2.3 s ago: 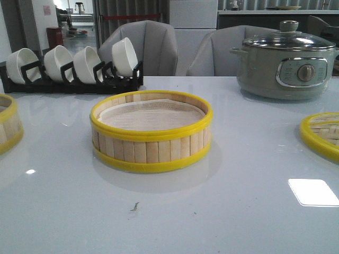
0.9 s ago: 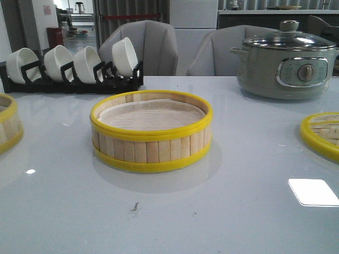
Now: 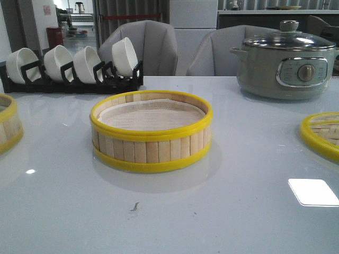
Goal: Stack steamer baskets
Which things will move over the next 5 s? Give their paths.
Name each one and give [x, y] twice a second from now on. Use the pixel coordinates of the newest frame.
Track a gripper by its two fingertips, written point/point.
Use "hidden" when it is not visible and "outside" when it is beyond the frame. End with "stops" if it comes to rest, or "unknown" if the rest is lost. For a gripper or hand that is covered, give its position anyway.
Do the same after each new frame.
yellow-rimmed bamboo steamer basket: [10, 123] [10, 123] [10, 123] [10, 123] [10, 123] [9, 121] [22, 77] [103, 78] [133, 93] [140, 98] [144, 98]
robot's left gripper: outside outside outside/[12, 113] [4, 126]/[28, 127] [9, 142]/[32, 143] [16, 144]/[24, 145] [41, 88]/[48, 88] [151, 72]/[158, 72] [191, 110]/[198, 112] [198, 110]/[206, 112] [201, 110]/[208, 111]

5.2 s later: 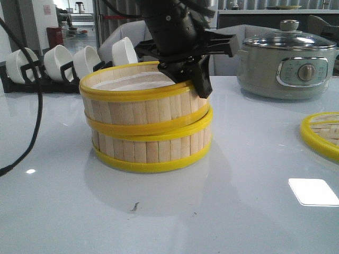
robot's left gripper: [204, 110]/[212, 111] [206, 111]/[213, 112] [207, 111]/[214, 112] [212, 110]/[220, 111] [212, 107]/[226, 108] [205, 82]/[223, 85] [153, 32]/[159, 32] outside outside outside outside

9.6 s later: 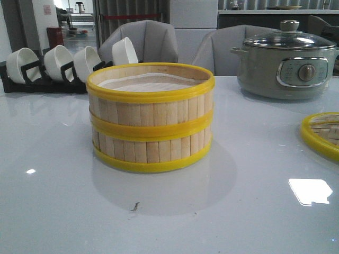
yellow-rimmed woven steamer lid: [323, 135] [323, 135] [323, 135] [323, 135] [320, 135] [311, 75] [217, 27] [163, 39] [149, 54] [150, 65] [150, 74]
robot's right gripper: outside outside outside outside outside outside outside [159, 5]/[172, 7] [159, 33]/[171, 32] [158, 34]/[169, 33] [157, 43]/[169, 42]

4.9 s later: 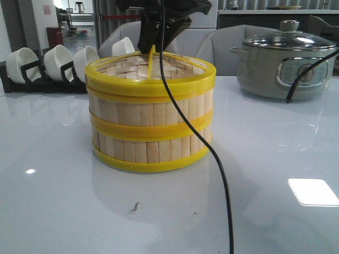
robot's right gripper: [157, 43]/[169, 42] [154, 45]/[169, 44] [152, 9]/[172, 8] outside outside outside stops

